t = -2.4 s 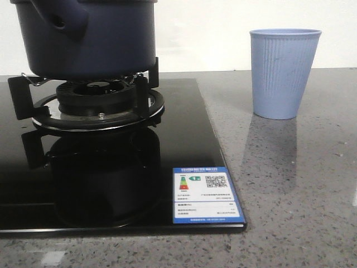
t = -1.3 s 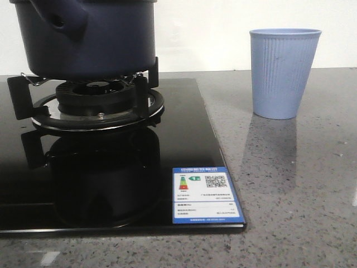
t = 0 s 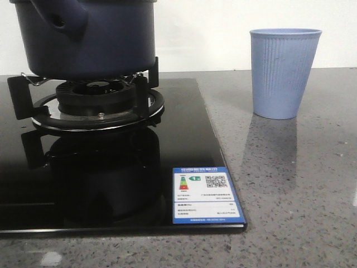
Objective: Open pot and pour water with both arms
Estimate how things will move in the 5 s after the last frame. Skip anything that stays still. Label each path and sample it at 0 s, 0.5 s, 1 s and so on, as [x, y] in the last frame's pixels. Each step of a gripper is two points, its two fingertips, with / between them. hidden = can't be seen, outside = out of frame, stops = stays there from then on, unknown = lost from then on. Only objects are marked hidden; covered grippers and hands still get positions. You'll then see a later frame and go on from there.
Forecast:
light blue ribbed cup: [283, 73] [283, 73] [283, 73] [283, 73] [278, 73] [270, 73] [267, 73] [258, 52] [238, 2] hidden hidden
black robot gripper: outside [320, 54]/[335, 53] [276, 66]/[297, 64] [249, 77]/[271, 73] [244, 81]/[261, 75] [243, 80]/[256, 75] [242, 79]/[253, 75] [234, 57]/[246, 54] [217, 3]/[233, 3] outside outside

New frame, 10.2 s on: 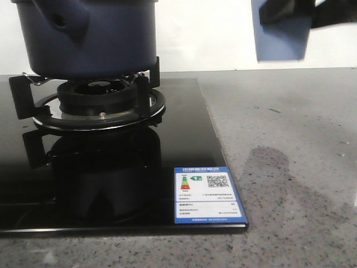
light blue ribbed cup: [283, 16] [284, 60] [257, 66] [258, 73] [252, 74] stops
black robot gripper: [261, 16]/[272, 19] [265, 65]/[273, 63] [241, 71]/[252, 68] [239, 78]/[255, 74] [254, 27]/[273, 29] outside outside outside outside outside outside

